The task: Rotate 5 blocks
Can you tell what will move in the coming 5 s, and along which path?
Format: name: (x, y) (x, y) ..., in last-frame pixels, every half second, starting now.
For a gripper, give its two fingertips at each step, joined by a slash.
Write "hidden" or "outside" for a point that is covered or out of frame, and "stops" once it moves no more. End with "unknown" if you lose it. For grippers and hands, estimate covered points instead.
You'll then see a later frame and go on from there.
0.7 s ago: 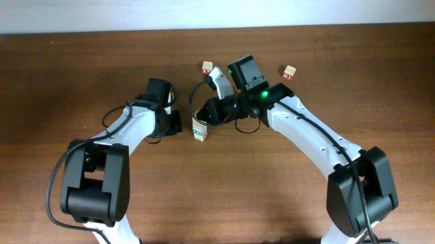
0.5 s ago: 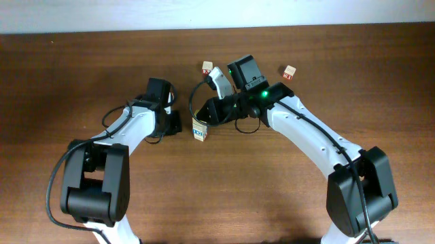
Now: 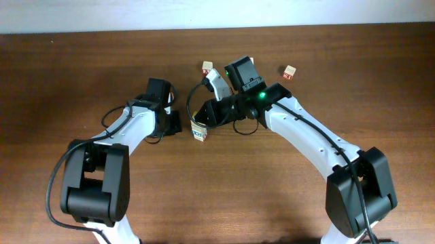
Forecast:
robot's left gripper: (169, 129)/(170, 128) (169, 128)/(170, 128) (168, 129)/(171, 128) (149, 125)/(164, 122) (100, 114)/(131, 101) stops
robot's right gripper: (197, 119)/(199, 119) (197, 120)/(199, 119) (194, 115)/(197, 114) (215, 88)/(240, 79) (298, 72)/(332, 74) (311, 72)/(346, 77) (324, 53)/(364, 50) (326, 93)/(369, 88) (316, 138)/(356, 133) (308, 148)/(345, 143) (308, 148)/(345, 143)

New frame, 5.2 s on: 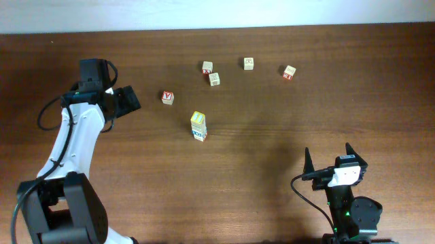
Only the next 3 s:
robot's left gripper: (100, 114)/(131, 101) (88, 89)/(125, 81) (100, 130)/(140, 131) (101, 147)/(141, 150) (103, 152)/(142, 156) stops

